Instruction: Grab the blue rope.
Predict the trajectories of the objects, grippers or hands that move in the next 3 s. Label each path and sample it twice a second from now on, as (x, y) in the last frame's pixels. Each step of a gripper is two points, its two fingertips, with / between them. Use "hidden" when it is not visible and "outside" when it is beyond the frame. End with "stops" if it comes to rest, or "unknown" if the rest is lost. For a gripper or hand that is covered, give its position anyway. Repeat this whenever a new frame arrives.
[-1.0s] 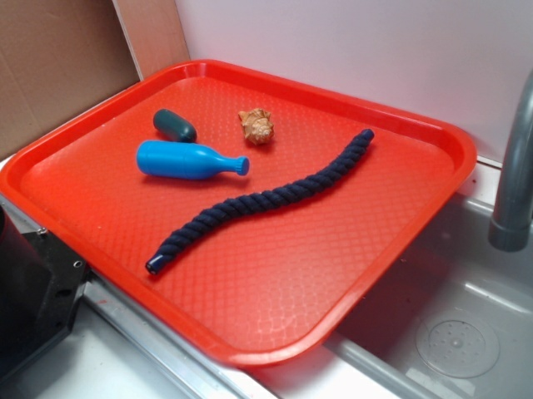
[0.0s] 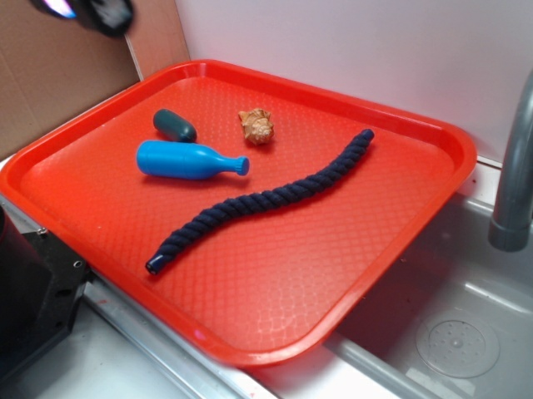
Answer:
dark blue rope: (261, 201) (261, 201) (261, 201) (261, 202) (260, 209) (235, 190) (197, 125)
robot's right gripper: (84, 17)/(127, 28) (219, 105)/(260, 124) (264, 155)/(302, 184) (287, 192)/(322, 230) (291, 204)/(315, 229) (267, 184)/(284, 199) (170, 63)/(194, 67)

